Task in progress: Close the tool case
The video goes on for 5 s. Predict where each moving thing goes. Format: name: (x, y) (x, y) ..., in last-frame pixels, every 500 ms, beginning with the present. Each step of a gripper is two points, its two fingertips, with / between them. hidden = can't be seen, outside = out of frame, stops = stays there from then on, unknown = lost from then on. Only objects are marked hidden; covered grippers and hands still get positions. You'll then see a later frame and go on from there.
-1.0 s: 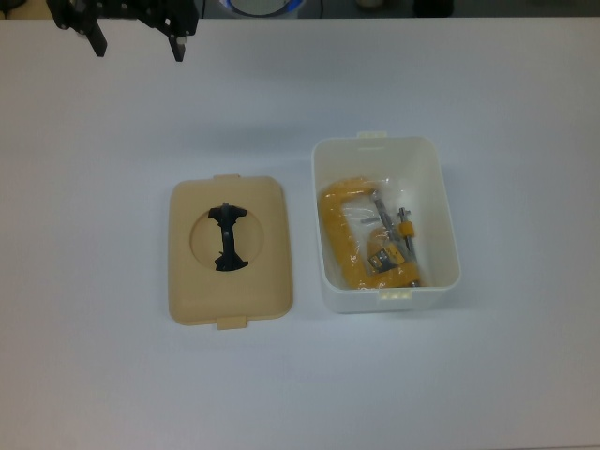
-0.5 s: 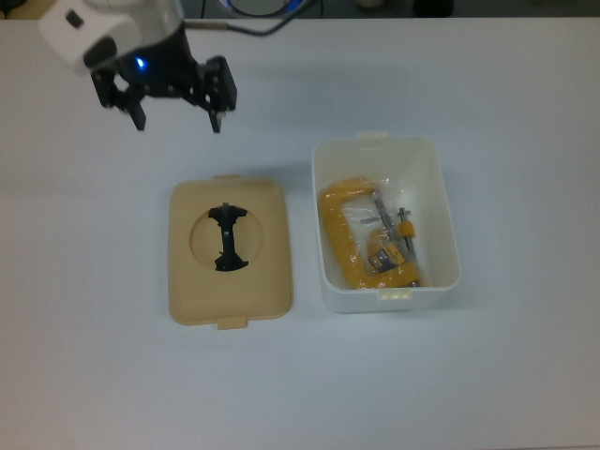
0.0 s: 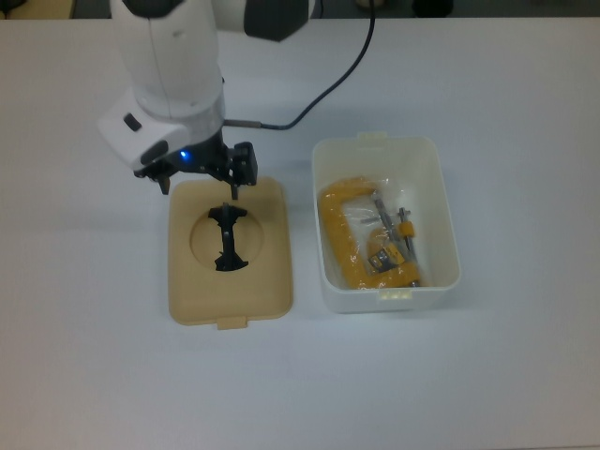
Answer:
tan lid with black handle: (230, 250) (230, 250) (228, 250) (224, 250) (221, 254) (209, 218) (225, 198) (282, 194) (331, 196) (369, 207) (383, 206)
gripper: (169, 189)/(232, 194) (182, 210)/(241, 216) (196, 221)/(248, 227) (214, 230)/(235, 233) (221, 233)/(226, 234) (209, 198)/(214, 199) (217, 170)/(223, 171) (281, 169)/(287, 170) (331, 171)/(336, 171) (369, 183)/(375, 183) (385, 182)/(392, 182)

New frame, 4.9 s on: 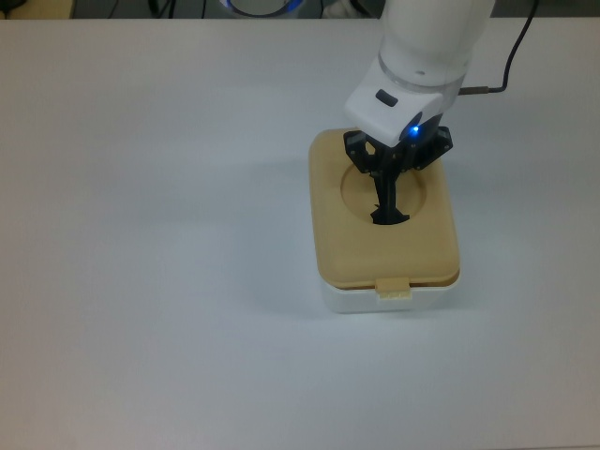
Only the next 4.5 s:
gripper: (384, 182)/(389, 182) (372, 182)/(409, 180) (348, 146)/(414, 145) (276, 73)/(349, 77) (182, 48)/(256, 57) (118, 35)/(192, 48) (111, 29)/(185, 43) (112, 31)/(186, 44) (102, 30)/(176, 43) (102, 30)/(176, 43)

